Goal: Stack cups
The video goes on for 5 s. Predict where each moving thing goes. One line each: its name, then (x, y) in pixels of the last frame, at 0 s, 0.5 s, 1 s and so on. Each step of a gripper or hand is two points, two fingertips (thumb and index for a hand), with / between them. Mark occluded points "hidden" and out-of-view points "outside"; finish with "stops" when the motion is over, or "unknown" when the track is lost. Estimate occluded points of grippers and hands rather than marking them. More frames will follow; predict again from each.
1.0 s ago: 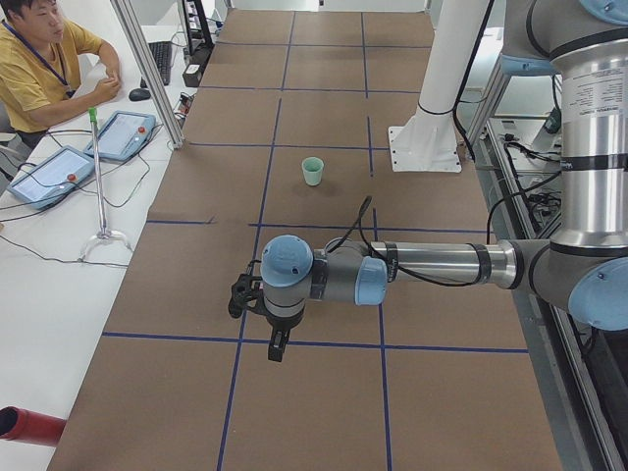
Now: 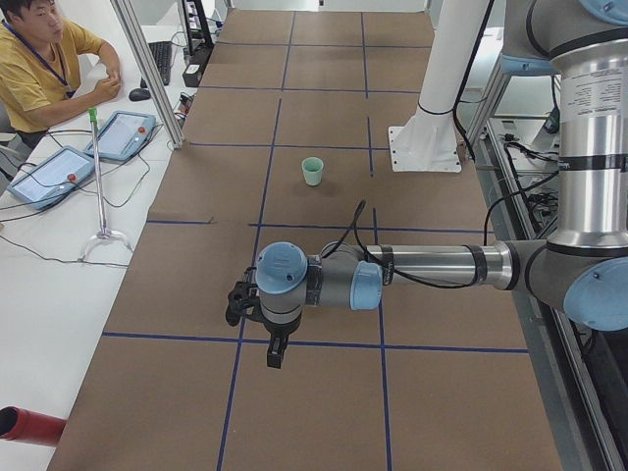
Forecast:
light green cup: hidden hidden hidden (292, 282) (292, 282) (290, 274) (286, 259) (281, 243) (268, 183) (276, 167) (289, 160)
black robot gripper: (274, 368)/(275, 364) (274, 347)/(275, 341) (274, 326)/(275, 317) (275, 308)/(277, 298) (282, 305)/(284, 294) (285, 295)/(287, 285) (283, 276)/(285, 268) (282, 257)/(283, 252) (273, 191)/(274, 186) (282, 173)/(282, 168) (294, 165)/(294, 161)

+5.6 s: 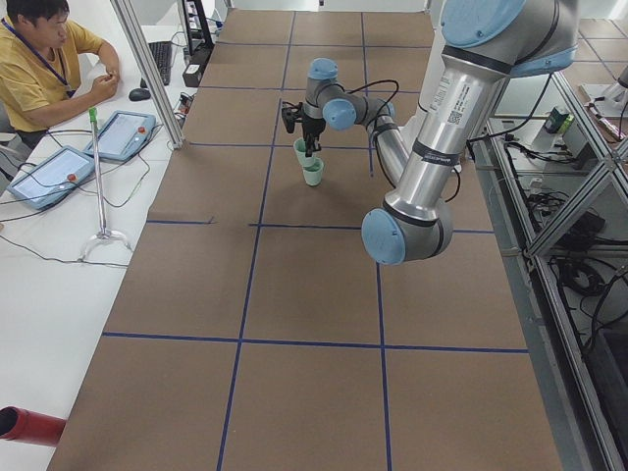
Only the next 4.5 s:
light green cup: (305, 152) (309, 156) (312, 164) stops
black robot gripper: (309, 156)/(310, 152) (312, 158)/(313, 154) (313, 162)/(314, 158) (309, 172)/(310, 168) (298, 191)/(299, 186) (286, 210)/(287, 205) (292, 289)/(293, 284) (298, 354)/(298, 349) stops
human hand on the left: (112, 79)/(118, 83) (109, 73)/(115, 79) (101, 64)/(108, 72) (84, 52)/(91, 59) (57, 38)/(62, 39) (30, 24)/(34, 18) (35, 24)/(42, 23) (43, 27)/(51, 29) (44, 35)/(52, 33) (46, 43)/(53, 36)

